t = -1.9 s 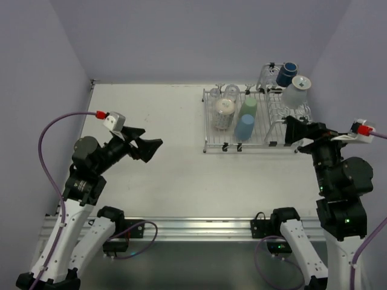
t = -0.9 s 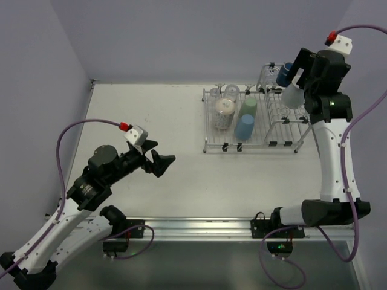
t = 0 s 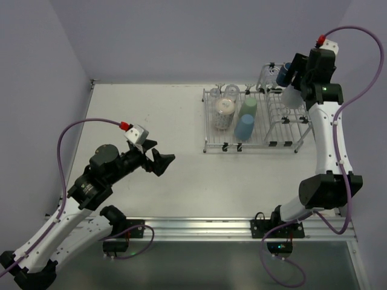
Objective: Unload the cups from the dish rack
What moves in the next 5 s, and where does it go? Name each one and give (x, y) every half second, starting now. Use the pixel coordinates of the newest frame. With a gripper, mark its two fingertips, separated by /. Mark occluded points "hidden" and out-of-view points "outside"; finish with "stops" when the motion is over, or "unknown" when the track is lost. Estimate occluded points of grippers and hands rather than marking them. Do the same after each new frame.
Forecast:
pale grey-blue footed mug: (296, 92) (296, 92) (269, 94) (225, 95) (180, 99) (169, 107) (169, 109) stops
robot's left gripper: (157, 142)/(174, 156) (157, 142)/(174, 155) (151, 140)/(170, 151) (129, 134)/(152, 138) (124, 134)/(148, 136) (123, 134)/(146, 135) (124, 134)/(147, 135) (125, 134)/(148, 136) (131, 134)/(153, 137) (179, 129)/(197, 132) (216, 109)/(236, 113)
robot's right gripper: (291, 77)/(311, 84) (293, 79)/(311, 85) (288, 73)/(308, 79) (215, 80)/(233, 77) (164, 87)/(180, 82) (156, 100)/(170, 94) (159, 99)/(172, 95) (162, 104)/(175, 102) (156, 94)/(174, 89) (224, 79)/(249, 75) (263, 125)/(288, 126)

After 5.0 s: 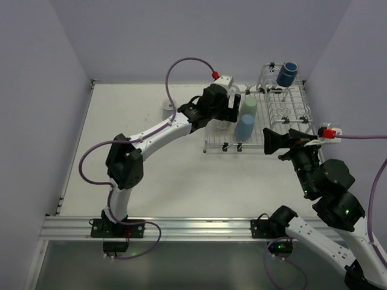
pale grey-blue footed mug: (171, 112) (171, 112) (171, 112) (171, 112) (171, 112) (171, 112) (171, 114) (174, 119) (175, 121) (176, 120) (180, 121)
robot's left gripper: (217, 108)/(237, 113) (195, 112)/(217, 119) (130, 130)/(154, 128) (132, 136)/(155, 137) (133, 135)/(156, 137) (127, 135)/(150, 135) (123, 134)/(146, 135) (126, 136)/(149, 137) (128, 135)/(151, 137) (128, 136)/(151, 138) (138, 140)/(160, 141)
robot's right gripper: (264, 127)/(289, 127) (246, 125)/(265, 124) (165, 101)/(185, 96) (157, 108)/(176, 104) (162, 108)/(180, 107) (161, 103)/(177, 103) (167, 106)/(176, 106) (175, 108)/(186, 107) (166, 112)/(184, 109) (168, 116)/(183, 112) (169, 116)/(182, 114)

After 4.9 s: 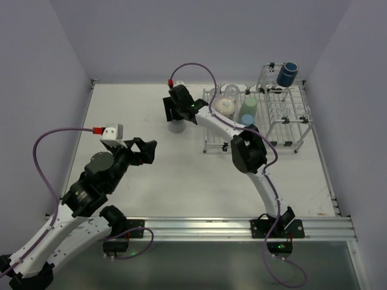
pale grey-blue footed mug: (177, 121) (190, 121) (202, 126) (207, 131) (210, 129) (207, 127) (203, 127) (196, 127) (183, 121) (169, 112) (162, 104)
robot's left gripper: (134, 140)/(155, 141) (151, 132)/(170, 133) (164, 117)/(179, 120) (172, 124)/(185, 126) (188, 135)/(197, 135) (198, 149)/(205, 149) (201, 140)/(208, 139) (196, 135)/(197, 134) (187, 132)/(187, 132) (173, 125)/(174, 125) (165, 100)/(165, 100)
robot's right gripper: (169, 116)/(182, 113) (176, 100)/(189, 100) (200, 112)/(207, 113) (207, 112)/(209, 113) (209, 110)/(210, 111) (207, 106)/(208, 109) (201, 108)/(204, 111) (204, 112)/(205, 114) (200, 118)/(203, 120) (194, 122)/(199, 124) (195, 127)/(203, 127)

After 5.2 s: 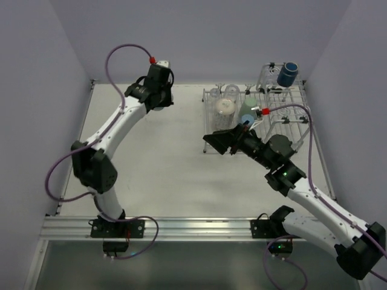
pale grey-blue footed mug: (161, 99) (167, 104) (169, 104) (174, 103) stops
light blue tumbler: (244, 127) (244, 127) (244, 127) (244, 127) (244, 127) hidden (244, 127) (244, 127) (244, 128) (240, 128) (223, 125)
robot's left gripper: (167, 101)/(168, 101) (174, 108)/(174, 108) (174, 111)/(174, 111) (173, 103)/(180, 104) (171, 90)/(190, 92) (154, 73)/(174, 76) (145, 133)/(163, 140) (145, 136)/(164, 144) (144, 136)/(163, 144) (146, 137)/(164, 144) (173, 141)/(180, 144)
robot's right gripper: (204, 136)/(213, 132) (213, 153)/(225, 148) (211, 155)/(224, 151) (211, 155)/(224, 151) (213, 147)/(229, 143) (223, 126)/(245, 126) (234, 118)/(256, 121) (238, 118)/(258, 122) (237, 117)/(253, 120) (243, 120)/(257, 123) (233, 115)/(244, 117)

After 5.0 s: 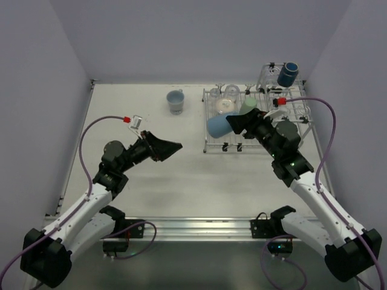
light blue tumbler: (222, 124) (197, 135) (178, 117) (145, 93) (133, 105) (133, 109) stops
robot's left gripper: (176, 143)/(181, 145) (188, 140)/(191, 142) (184, 125)/(184, 125) (145, 100)/(145, 100) (139, 102)/(139, 102) (139, 106)/(140, 106) (136, 107)/(145, 106) (125, 77)/(146, 74) (141, 125)/(158, 129) (150, 140)/(165, 147) (150, 140)/(166, 147)
robot's right gripper: (228, 117)/(238, 118) (206, 125)/(211, 125) (202, 130)/(210, 130) (211, 139)/(222, 136) (214, 153)/(226, 148) (214, 153)/(227, 149) (215, 150)/(229, 147) (220, 125)/(241, 125) (217, 107)/(239, 109) (217, 105)/(238, 108) (215, 110)/(235, 113)

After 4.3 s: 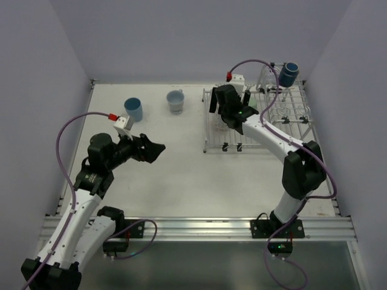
patterned white mug with orange interior: (224, 114) (225, 116) (225, 118) (227, 120) (219, 119) (219, 116) (218, 114) (204, 115) (164, 120) (119, 130) (120, 128)
robot's left gripper: (148, 140)/(164, 146) (150, 140)/(166, 147) (152, 142)/(167, 148) (164, 143)/(176, 148) (191, 136)/(196, 138) (205, 123)/(212, 124) (209, 119)/(214, 120) (207, 118)/(208, 118) (167, 105)/(168, 105) (126, 132)/(126, 132) (127, 124)/(128, 124)
robot's right gripper: (217, 104)/(238, 107) (215, 109)/(235, 112) (217, 109)/(236, 111) (221, 116)/(240, 118) (218, 109)/(235, 114) (219, 105)/(235, 112) (220, 104)/(234, 112) (218, 107)/(225, 112) (214, 118)/(226, 121) (216, 130)/(231, 129) (212, 135)/(227, 133)

